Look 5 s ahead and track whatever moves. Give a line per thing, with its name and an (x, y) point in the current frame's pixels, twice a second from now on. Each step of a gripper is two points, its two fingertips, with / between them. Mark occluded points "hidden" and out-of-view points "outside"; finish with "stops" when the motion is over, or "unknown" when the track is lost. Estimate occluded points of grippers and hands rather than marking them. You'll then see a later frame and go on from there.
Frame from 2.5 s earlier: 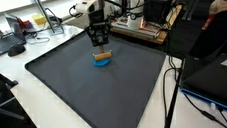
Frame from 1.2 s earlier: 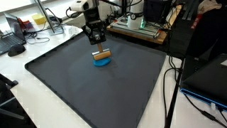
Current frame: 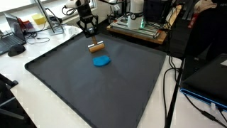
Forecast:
wooden roller with handle: (96, 45) (96, 44) (97, 43) (97, 43) (95, 46) (95, 47) (94, 49) (92, 49) (93, 49) (96, 49) (101, 48)
gripper: (89, 34)/(95, 32) (89, 34)/(95, 32) (90, 31)/(96, 29) (90, 29)/(97, 28) (87, 31)/(95, 30) (87, 31)/(95, 30) (87, 34)/(94, 33) (85, 34)/(92, 34) (86, 34)/(94, 35) (93, 33)/(101, 35) (99, 32)/(107, 34)

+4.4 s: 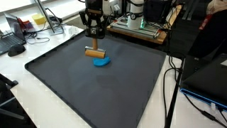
wooden roller with handle: (95, 49) (100, 48) (105, 52) (107, 56) (107, 57) (106, 58) (98, 54) (92, 53) (88, 51) (86, 49) (89, 47)
gripper: (91, 34)/(99, 35) (98, 32)/(106, 34) (105, 37)/(112, 39) (107, 44)/(115, 45) (108, 45)/(116, 46) (104, 43)/(113, 43) (91, 39)/(99, 39) (81, 37)/(89, 37) (77, 35)/(82, 34) (75, 34)/(80, 33) (79, 34)/(84, 32)

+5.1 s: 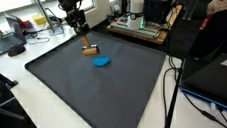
wooden roller with handle: (89, 47) (90, 46) (93, 46) (93, 46) (93, 45) (94, 45) (95, 46) (98, 48) (99, 49) stops
gripper: (80, 33)/(84, 32) (81, 32)/(87, 31) (85, 32)/(91, 31) (88, 31)/(94, 30) (88, 31)/(94, 30) (87, 30)/(94, 29) (89, 32)/(96, 30) (92, 33)/(99, 32) (94, 34)/(101, 33) stops

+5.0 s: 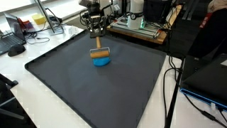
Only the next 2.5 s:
wooden roller with handle: (100, 50) (99, 50) (102, 50) (103, 48) (103, 44) (103, 39)
gripper: (95, 36)/(101, 35) (94, 35)/(101, 34) (95, 35)/(103, 34) (95, 32)/(103, 31) (95, 26)/(104, 25) (94, 21)/(103, 20)

